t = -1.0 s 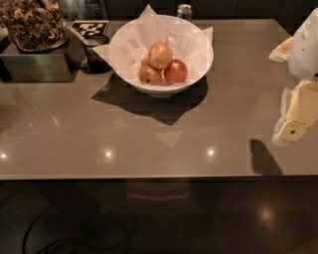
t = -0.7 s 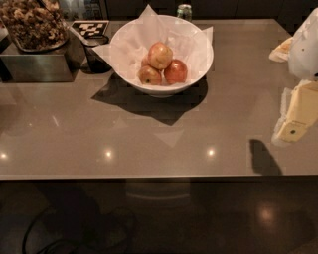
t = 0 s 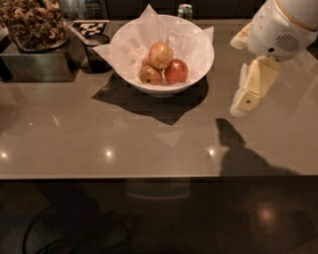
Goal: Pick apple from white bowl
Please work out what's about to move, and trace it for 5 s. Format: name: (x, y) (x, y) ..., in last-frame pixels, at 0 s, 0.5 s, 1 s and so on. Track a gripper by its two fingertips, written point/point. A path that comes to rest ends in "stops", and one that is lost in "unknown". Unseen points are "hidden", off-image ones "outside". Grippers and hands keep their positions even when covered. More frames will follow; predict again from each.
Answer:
robot gripper: (236, 113)/(232, 44) (207, 97)/(205, 33) (208, 94)/(207, 32) (195, 73)/(198, 14) (180, 55)/(185, 4) (180, 49)/(183, 10) (172, 56)/(174, 19) (161, 67)/(164, 30) (155, 72)/(157, 38) (154, 73)/(157, 41) (155, 72)/(159, 43)

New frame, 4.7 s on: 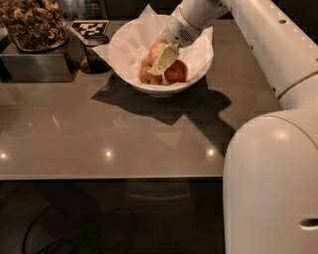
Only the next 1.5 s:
yellow-red apple: (160, 55) (160, 55) (159, 54) (164, 38)
robot gripper: (154, 73)/(157, 43) (156, 71)/(159, 43) (156, 69)/(159, 43) (162, 55)/(163, 24)

